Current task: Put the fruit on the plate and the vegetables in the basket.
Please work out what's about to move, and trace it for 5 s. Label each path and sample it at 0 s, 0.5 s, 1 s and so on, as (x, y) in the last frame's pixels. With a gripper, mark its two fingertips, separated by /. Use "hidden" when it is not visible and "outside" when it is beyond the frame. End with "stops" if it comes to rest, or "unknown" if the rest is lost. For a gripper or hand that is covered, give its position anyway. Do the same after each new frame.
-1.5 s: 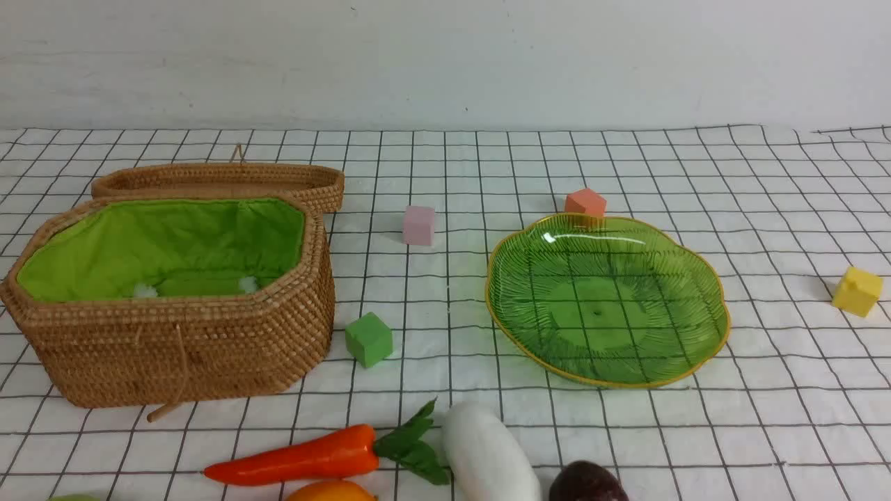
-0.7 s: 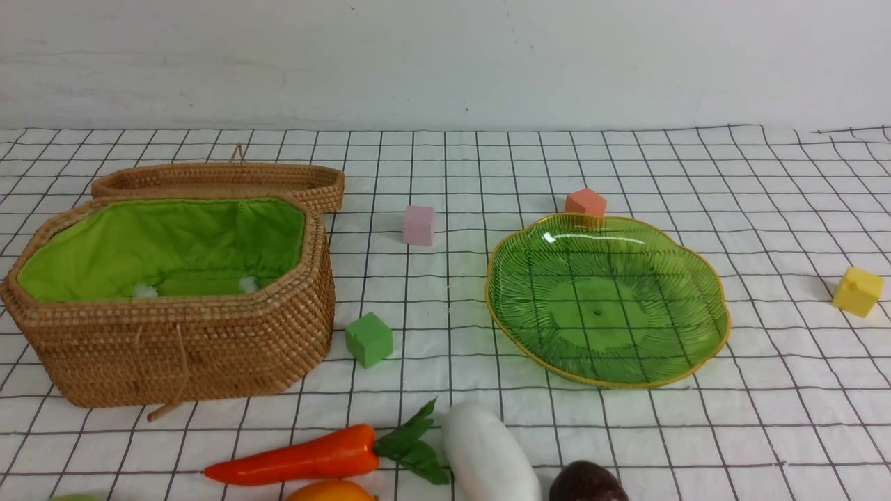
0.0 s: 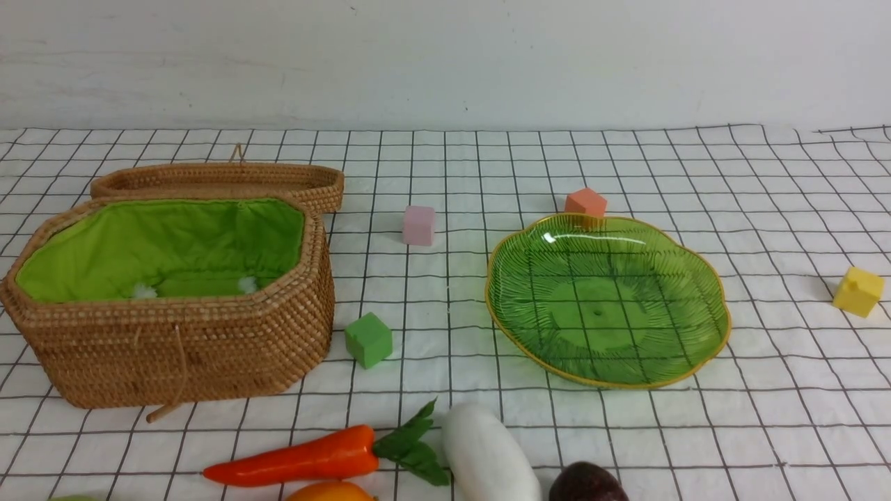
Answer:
green cucumber: (75, 500) (75, 500) (75, 500) (75, 500) hidden hidden (123, 178) (138, 215) (163, 277) (168, 289) (168, 289)
robot's left gripper: outside outside outside outside outside/(96, 486) outside (66, 272)/(118, 221) (175, 243)/(212, 198) (149, 237)/(216, 204) (349, 348)/(382, 400) (336, 411)/(362, 456)

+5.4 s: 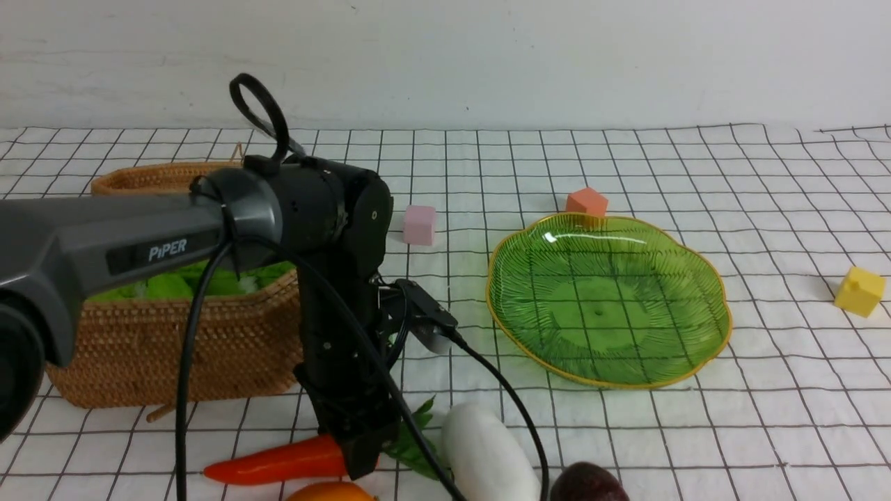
orange carrot with leaves: (331, 455) (329, 380) (150, 199) (166, 256) (175, 289) hidden hidden (175, 289) (175, 289) hidden (175, 289)
orange mango: (333, 498) (333, 498) (333, 498) (333, 498) (333, 498) (333, 498) (348, 448) (433, 320) (545, 264) (615, 299) (671, 298)
robot's left gripper: (339, 435)/(363, 475) (331, 366)/(352, 399) (156, 168)/(181, 208) (177, 195)/(220, 255) (234, 420)/(278, 465) outside outside (427, 280)/(481, 307) (565, 237)/(616, 260) (503, 194)/(565, 219) (327, 358)/(376, 403)

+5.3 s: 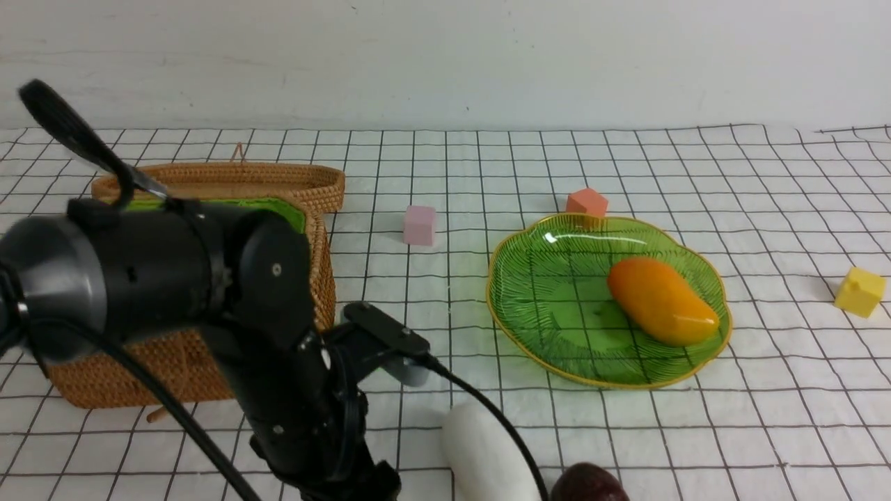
yellow banana: hidden hidden (373, 422) (566, 235) (579, 254) stops
robot's left gripper: (325, 491)/outside outside (356, 412)/(372, 450) (549, 242)/(584, 244) (524, 253)/(592, 258) (276, 49)/(325, 52) outside outside outside outside outside

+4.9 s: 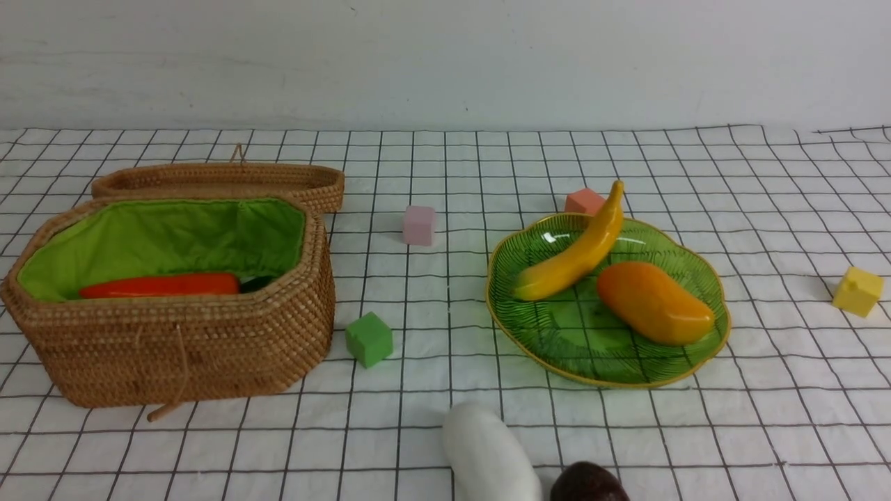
dark purple round fruit: (589, 491) (589, 491) (589, 491) (589, 491) (589, 491) (589, 491) (589, 491) (600, 454) (624, 330) hidden hidden
white radish with leaves: (493, 465) (493, 465) (493, 465) (493, 465) (493, 465) (493, 465) (493, 465) (496, 465) (496, 465) (481, 461) (466, 457)
robot's right gripper: outside outside outside outside outside (633, 460)/(695, 434) outside/(630, 500) (571, 471)/(626, 443) (595, 328)/(649, 326) (589, 328)/(655, 327) outside/(522, 474)

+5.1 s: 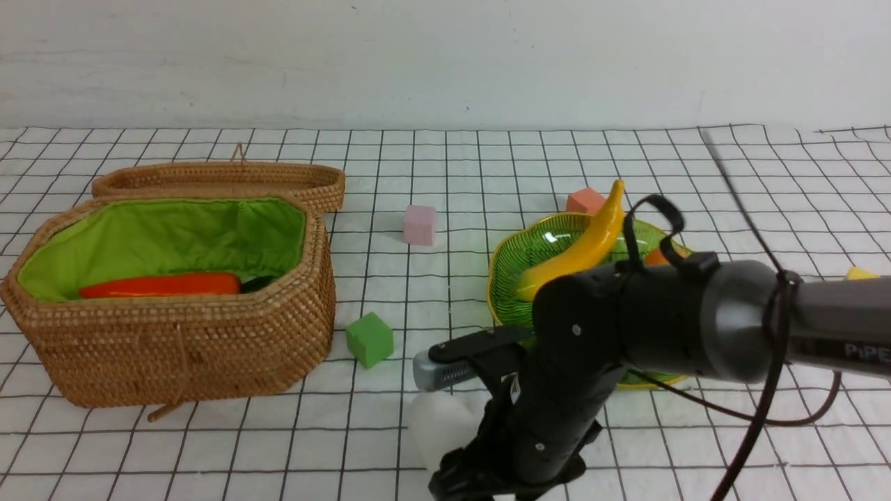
white radish with leaves: (462, 456) (371, 367) (239, 232) (231, 235) (253, 274) stops
robot's right gripper: outside/(514, 497) (403, 411)/(404, 411) (242, 203)/(242, 203) (222, 265)/(248, 259) (289, 165)/(353, 142) (704, 208)/(729, 194) (774, 487)/(774, 487) outside outside outside outside

